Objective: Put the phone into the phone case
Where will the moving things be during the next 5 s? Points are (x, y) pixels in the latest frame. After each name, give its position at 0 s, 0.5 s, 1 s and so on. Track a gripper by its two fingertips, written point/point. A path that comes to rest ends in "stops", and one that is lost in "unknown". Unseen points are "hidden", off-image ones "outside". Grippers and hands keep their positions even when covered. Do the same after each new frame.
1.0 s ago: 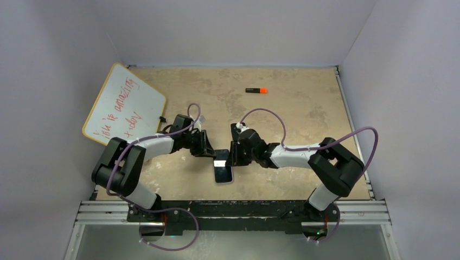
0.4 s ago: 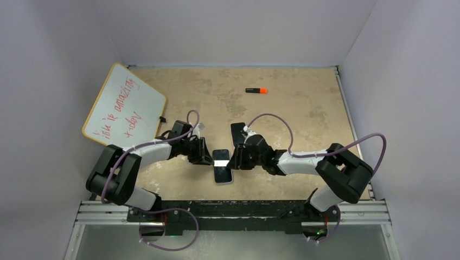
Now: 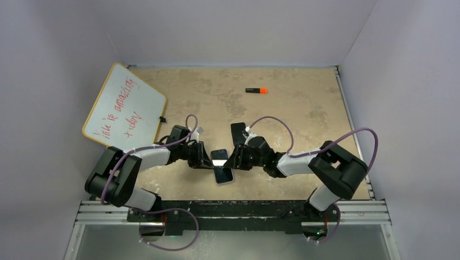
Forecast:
black phone in lavender case: (222, 167) (221, 167) (220, 167) (220, 169) (225, 155) (228, 151) (227, 158) (225, 159) (225, 155) (224, 147) (225, 143)
robot's left gripper: (212, 167)/(214, 166) (212, 168)/(213, 167) (212, 170)/(213, 170) (211, 169)/(218, 166) (209, 149)/(219, 149) (215, 146)/(219, 149) (218, 143)/(220, 145) (217, 143)/(217, 143) (215, 146)/(217, 146) (216, 156)/(218, 154) (217, 157)/(218, 155)
robot's right gripper: (224, 165)/(230, 166) (222, 164)/(227, 165) (219, 166)/(223, 167) (221, 167)/(222, 167) (228, 153)/(228, 154) (232, 150)/(232, 150) (229, 157)/(229, 157) (228, 158)/(227, 158) (229, 151)/(229, 151) (226, 147)/(226, 147) (228, 143)/(228, 143)

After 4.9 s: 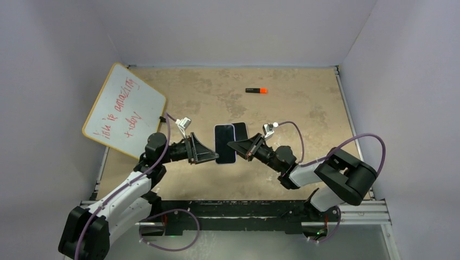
black phone in lavender case: (225, 144) (224, 142) (224, 144) (224, 150) (221, 155) (218, 158) (216, 157) (214, 156) (209, 154) (212, 158) (213, 159)
robot's left gripper: (217, 157)/(218, 155) (217, 158)/(219, 157) (216, 160)/(217, 159) (204, 152)/(210, 148) (205, 146)/(209, 143) (205, 147)/(208, 145) (203, 145)/(204, 145) (189, 140)/(203, 138) (181, 131)/(197, 133) stops
robot's right gripper: (228, 143)/(228, 143) (227, 141)/(227, 141) (226, 144)/(226, 144) (226, 149)/(227, 149) (224, 153)/(224, 153) (220, 156)/(220, 156) (219, 156)/(219, 156) (217, 153)/(217, 153) (211, 151)/(212, 151) (213, 157)/(217, 158) (218, 146)/(233, 146)

